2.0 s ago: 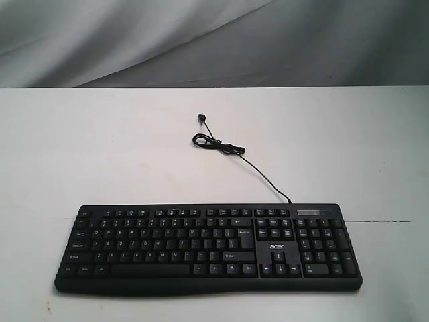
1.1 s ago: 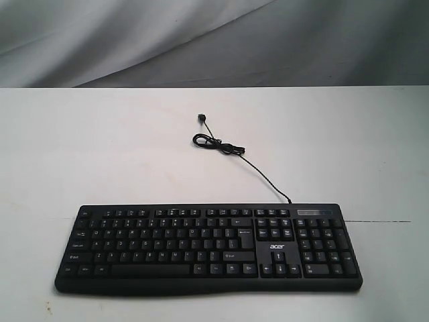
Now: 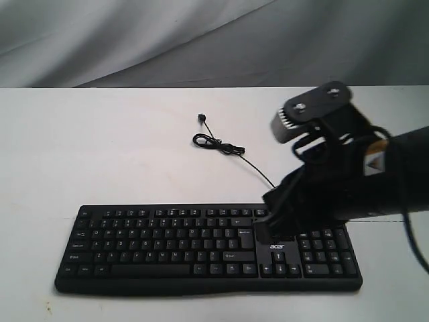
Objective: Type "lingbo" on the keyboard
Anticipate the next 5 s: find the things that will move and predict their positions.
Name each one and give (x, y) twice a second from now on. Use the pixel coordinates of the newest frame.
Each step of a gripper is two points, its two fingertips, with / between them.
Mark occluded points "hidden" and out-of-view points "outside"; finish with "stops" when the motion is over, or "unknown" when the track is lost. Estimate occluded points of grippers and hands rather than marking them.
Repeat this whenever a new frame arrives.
robot's right gripper: (267, 202)/(267, 202) (206, 213)/(206, 213) (187, 214)/(187, 214) (185, 234)/(185, 234) (185, 233)/(185, 233) (187, 239)/(187, 239) (189, 242)/(189, 242) (175, 222)/(175, 222) (175, 232)/(175, 232) (176, 234)/(176, 234) (173, 227)/(173, 227)

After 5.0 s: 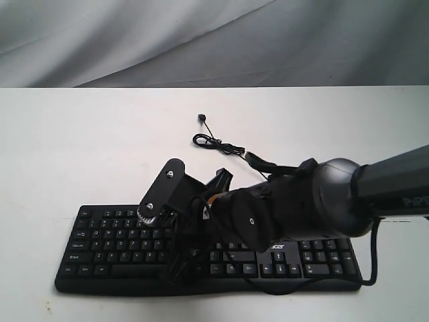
robot's right gripper: (173, 227)/(173, 227) (152, 249)/(152, 249) (154, 253)/(154, 253) (156, 251)/(156, 251) (157, 253)/(157, 253) (157, 254)/(157, 254) (147, 242)/(147, 242) (140, 239)/(140, 239) (139, 238)/(139, 238) (139, 240)/(139, 240) (140, 242)/(140, 242)

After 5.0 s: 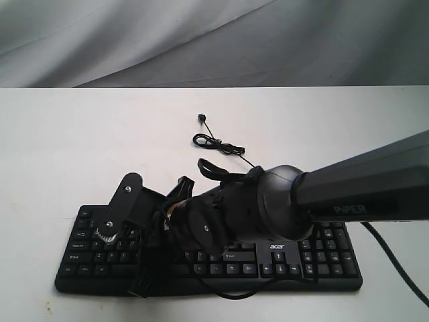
robot's right gripper: (140, 242)/(140, 242) (137, 234)/(137, 234) (144, 236)/(144, 236) (140, 245)/(140, 245) (142, 250)/(142, 250) (142, 249)/(142, 249) (142, 249)/(142, 249) (145, 255)/(145, 255) (164, 223)/(164, 223) (178, 221)/(178, 221) (187, 228)/(187, 228)

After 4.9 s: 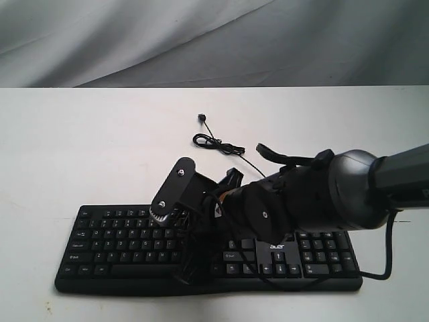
robot's right gripper: (186, 229)/(186, 229) (190, 225)/(190, 225) (186, 225)/(186, 225) (187, 232)/(187, 232) (192, 201)/(192, 201) (286, 201)/(286, 201) (298, 202)/(298, 202) outside outside outside outside

